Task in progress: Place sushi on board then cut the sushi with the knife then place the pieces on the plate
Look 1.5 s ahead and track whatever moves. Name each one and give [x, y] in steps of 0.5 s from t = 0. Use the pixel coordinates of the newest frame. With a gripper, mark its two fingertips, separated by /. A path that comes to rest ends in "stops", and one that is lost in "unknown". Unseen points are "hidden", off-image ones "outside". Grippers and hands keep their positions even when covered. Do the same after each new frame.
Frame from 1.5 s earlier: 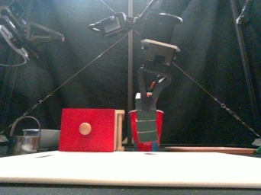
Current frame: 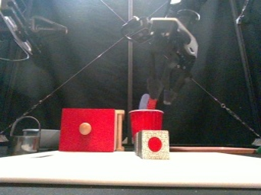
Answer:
left gripper: [66, 31]/[40, 53] [68, 34]/[41, 54] [69, 38]/[41, 56] [69, 39]/[41, 57]
right gripper: [153, 97]/[168, 103] [173, 73]/[179, 80] [164, 86]/[165, 90] [155, 93]/[156, 96]

